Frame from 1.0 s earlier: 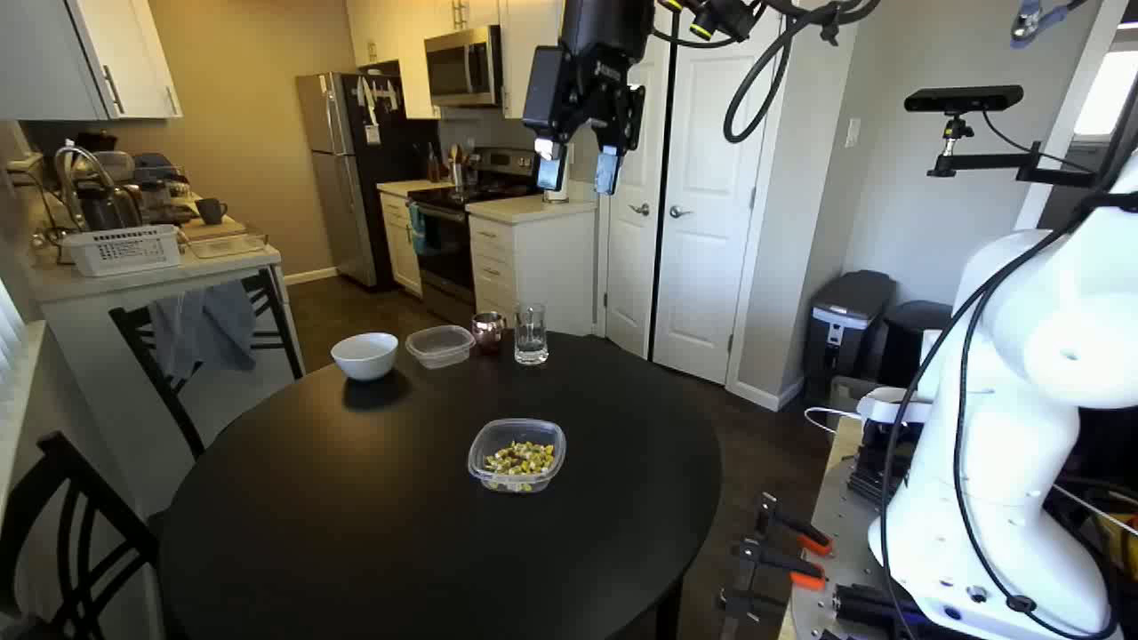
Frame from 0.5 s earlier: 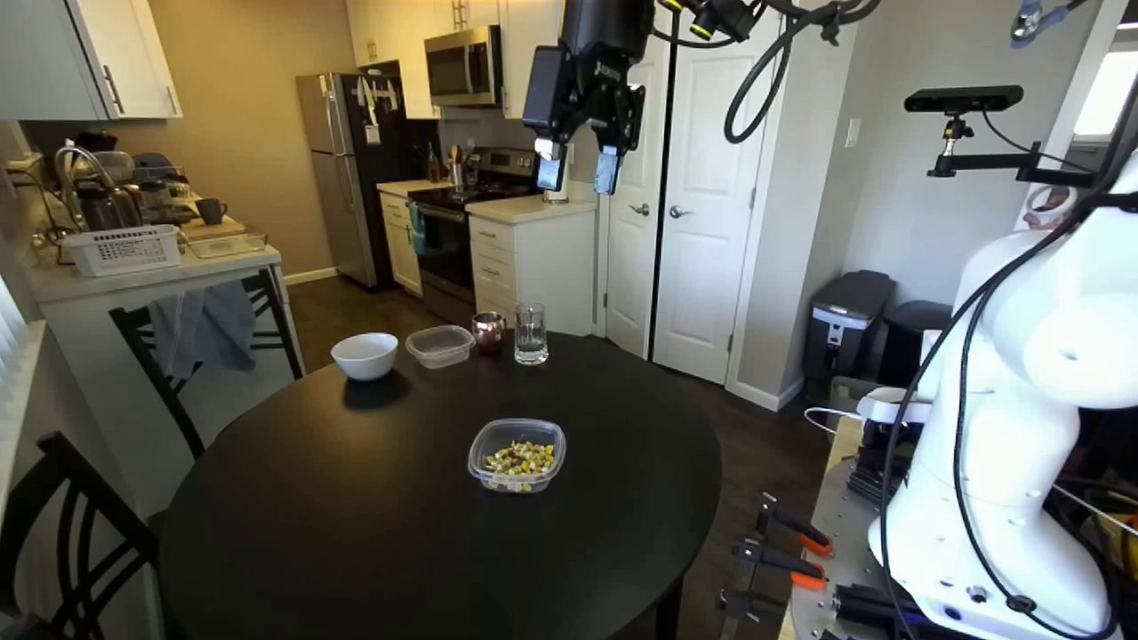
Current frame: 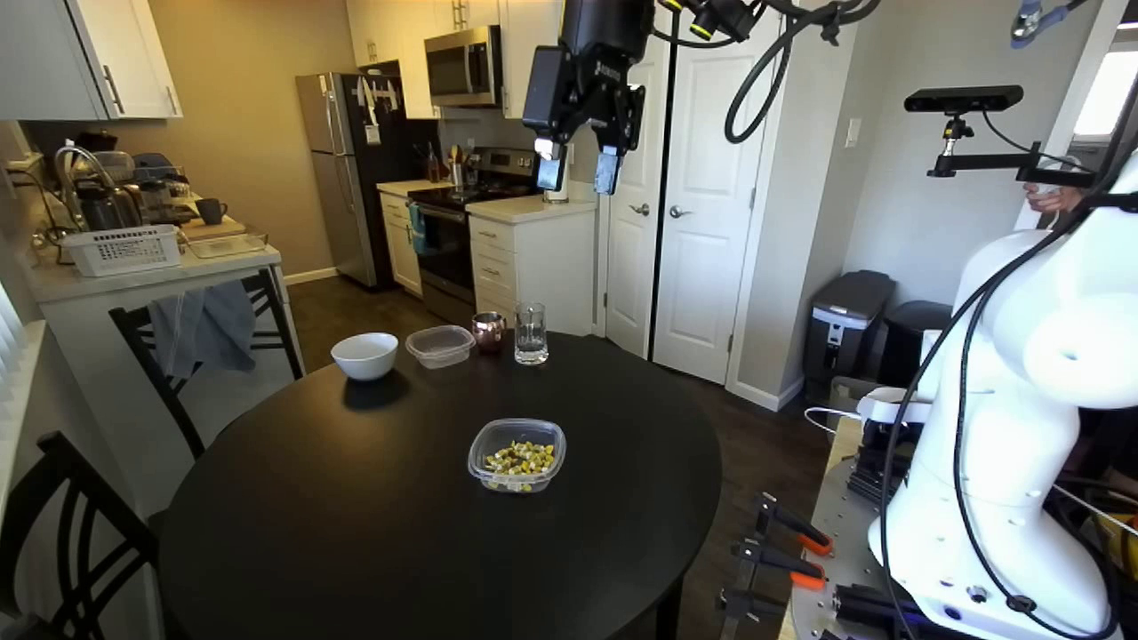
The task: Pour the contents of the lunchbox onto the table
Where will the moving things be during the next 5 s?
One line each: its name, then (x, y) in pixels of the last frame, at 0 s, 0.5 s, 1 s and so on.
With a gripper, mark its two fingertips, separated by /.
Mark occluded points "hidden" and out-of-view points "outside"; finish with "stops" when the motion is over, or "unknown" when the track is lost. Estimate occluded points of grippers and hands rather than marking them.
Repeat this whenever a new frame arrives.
gripper: (603, 193)/(551, 190) (566, 258)/(509, 267) (509, 358)/(452, 377) (504, 388)/(452, 411) (501, 387)/(449, 410) (499, 395)/(448, 419) (498, 436)/(457, 470) (512, 434)/(478, 469) (506, 464)/(476, 501) (496, 472)/(465, 510) (477, 485)/(450, 514)

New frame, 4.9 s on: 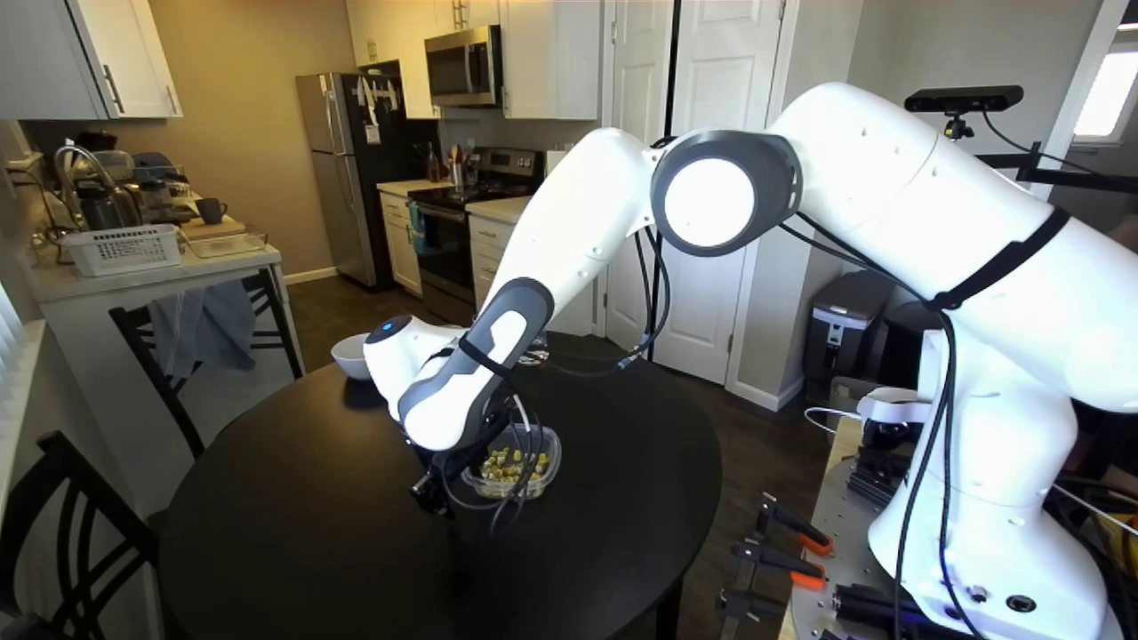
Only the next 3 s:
clear plastic lunchbox: (510, 462) (499, 468) (489, 475) (456, 486) (423, 498) (434, 483) (445, 468)
pile of yellow wrapped candies: (512, 468) (501, 475) (489, 482) (461, 499) (432, 516) (460, 526) (487, 536)
gripper: (480, 483)/(451, 515) (467, 489)/(454, 501) (447, 491)/(441, 495) (402, 476)/(398, 478) (395, 478)/(391, 479) (424, 458)/(422, 457) (430, 422)/(428, 418)

